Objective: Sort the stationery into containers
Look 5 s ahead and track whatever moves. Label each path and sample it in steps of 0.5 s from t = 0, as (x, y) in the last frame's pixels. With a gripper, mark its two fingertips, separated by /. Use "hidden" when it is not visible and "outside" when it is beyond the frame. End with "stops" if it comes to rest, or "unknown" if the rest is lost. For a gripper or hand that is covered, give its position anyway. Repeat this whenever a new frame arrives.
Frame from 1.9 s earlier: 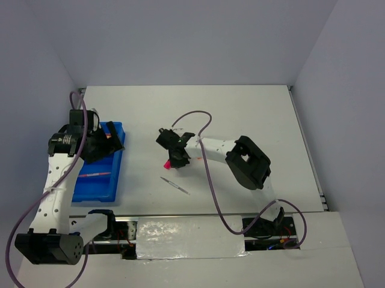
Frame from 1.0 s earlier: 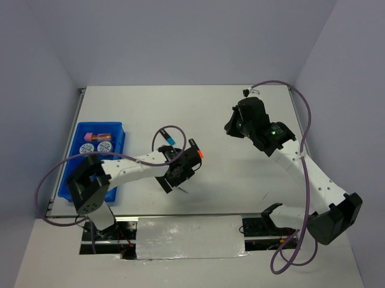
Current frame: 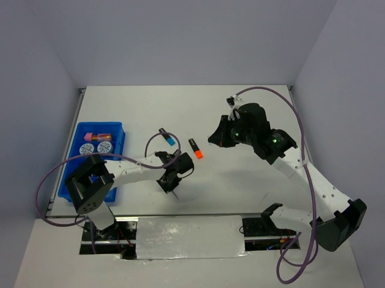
blue and clear pen: (170, 187) (197, 178) (203, 163) (201, 160) (200, 157) (200, 156) (199, 157) (199, 155) stops
clear pen cap: (209, 143) (211, 128) (212, 122) (208, 125) (206, 127) (204, 127) (204, 127) (203, 127) (202, 128) (201, 130) (201, 133)
robot's left gripper: (171, 189)/(171, 189) (205, 182)/(205, 182) (202, 167)/(202, 167) (200, 163)/(200, 163) (199, 159)/(199, 159) (199, 159)/(199, 159) (199, 161)/(199, 161) (198, 159)/(198, 159) (198, 159)/(198, 159) (197, 159)/(197, 159) (197, 155)/(197, 155)
robot's right gripper: (211, 139)/(211, 139) (214, 126)/(214, 126) (213, 122)/(213, 122) (209, 125)/(209, 125) (207, 127)/(207, 127) (205, 128)/(205, 128) (205, 127)/(205, 127) (205, 127)/(205, 127) (203, 128)/(203, 128) (202, 130)/(202, 130) (203, 132)/(203, 132)

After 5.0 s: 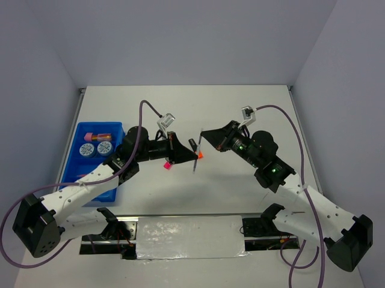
blue and clear pen: (197, 152) (196, 145) (193, 127) (191, 134) (192, 137) (192, 137) (192, 141) (191, 142) (191, 141) (185, 129) (185, 126)
clear pen cap: (201, 133) (194, 127) (192, 109) (191, 117) (194, 120) (192, 121) (189, 124) (188, 126) (187, 125) (181, 112) (180, 110)
robot's left gripper: (197, 155)/(197, 155) (196, 148)/(196, 148) (194, 132)/(194, 132) (191, 140)/(191, 140) (193, 143)/(193, 143) (187, 135)/(196, 144) (180, 106)/(189, 112) (186, 113)/(194, 118) (191, 117)/(191, 117) (187, 105)/(187, 105) (182, 99)/(182, 99)
robot's right gripper: (203, 132)/(203, 132) (195, 136)/(195, 136) (192, 143)/(194, 142) (191, 139)/(195, 130) (188, 132)/(189, 129) (188, 131)/(188, 131) (185, 139)/(186, 138) (185, 138)/(185, 136) (184, 136)/(185, 134) (179, 121)/(180, 120) (177, 115)/(177, 115)

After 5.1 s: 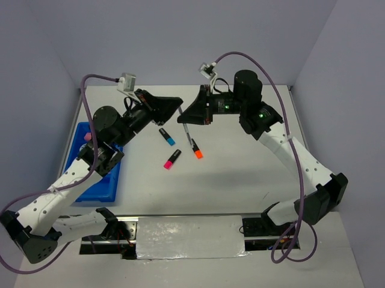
blue and clear pen: (185, 126) (195, 125) (188, 136) (184, 135) (105, 151) (97, 160) (96, 169) (99, 165) hidden hidden (97, 169)
clear pen cap: (180, 110) (196, 106) hidden (181, 116) hidden hidden hidden hidden hidden hidden hidden
pink highlighter: (172, 159) (172, 159) (172, 159) (172, 159) (172, 159) (172, 159) (172, 159) (172, 159) (172, 159) (160, 155) (123, 143)
robot's left gripper: (181, 100)/(183, 101) (177, 108)/(187, 111) (187, 112)/(191, 115) (190, 116)/(190, 116) (89, 139)/(89, 139) (77, 158)/(77, 158) (73, 171)/(79, 151) (142, 116)/(162, 113) (160, 148)/(176, 152) (171, 156)/(176, 158) (147, 143)/(153, 142)
robot's right gripper: (178, 117)/(178, 116) (190, 120)/(190, 119) (180, 130)/(181, 129) (179, 130)/(181, 126) (212, 122)/(230, 121) (209, 133)/(225, 133) (207, 131)/(222, 130) (208, 129)/(223, 127) (213, 135)/(229, 132) stops

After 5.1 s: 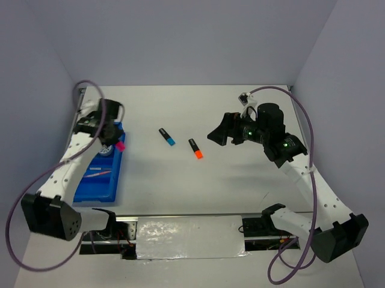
pink highlighter: (115, 140) (82, 187) (87, 188) (88, 191) stops
blue highlighter: (167, 137) (167, 137) (167, 137) (167, 137) (167, 137) (164, 138) (144, 136) (114, 147) (88, 183) (84, 186) (84, 186)
robot's left gripper: (112, 140)/(117, 136) (76, 190)/(78, 183) (80, 193)/(85, 175) (107, 148)/(121, 132) (158, 139)/(173, 129) (160, 141)/(166, 137) (158, 144)/(163, 141) (98, 163)/(101, 157) (86, 184)/(89, 177) (85, 186)/(94, 166) (173, 133)/(188, 121)
robot's right gripper: (208, 136)/(223, 133) (203, 136)/(216, 132) (196, 138)/(209, 134) (209, 126)/(227, 127) (223, 140)/(242, 143) (224, 145)/(242, 147) (219, 145)/(237, 146) (213, 143)/(230, 144) (202, 144)/(219, 143) (203, 141)/(220, 140) (231, 130)/(252, 135)

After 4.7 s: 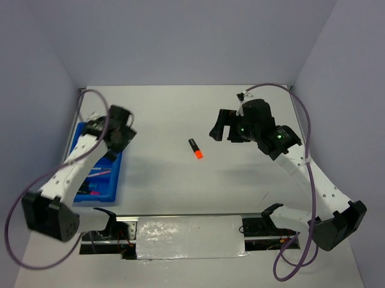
orange highlighter: (196, 149) (196, 149) (196, 150) (154, 148) (97, 184) (91, 182) (86, 182) (83, 182) (84, 182) (91, 190) (92, 191)
robot's left gripper: (116, 156)/(130, 139) (185, 143)/(199, 133) (190, 149)/(196, 145) (150, 146)/(154, 142) (91, 184)/(93, 178) (83, 182)/(86, 176) (79, 182)/(82, 177) (75, 182)/(78, 177) (77, 183)/(79, 178) (78, 194)/(84, 174) (67, 168)/(82, 149)
robot's right gripper: (211, 134)/(230, 134) (239, 135)/(261, 140) (235, 143)/(256, 145) (226, 146)/(245, 146) (214, 143)/(232, 143) (213, 142)/(230, 141) (211, 143)/(229, 142) (211, 142)/(228, 141) (210, 143)/(227, 141) (207, 142)/(224, 141) (217, 132)/(236, 129)

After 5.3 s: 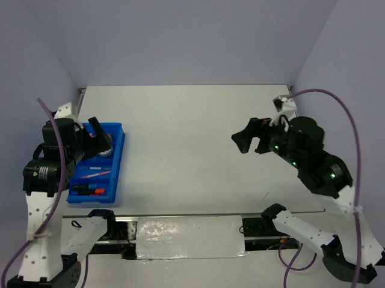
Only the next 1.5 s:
robot's left gripper: (86, 147)/(108, 138) (67, 182)/(90, 178) (63, 193)/(86, 189) (56, 192)/(80, 187)
robot's right gripper: (233, 135)/(255, 132) (291, 165)/(315, 160) (294, 173)/(318, 169) (288, 173)/(313, 169)

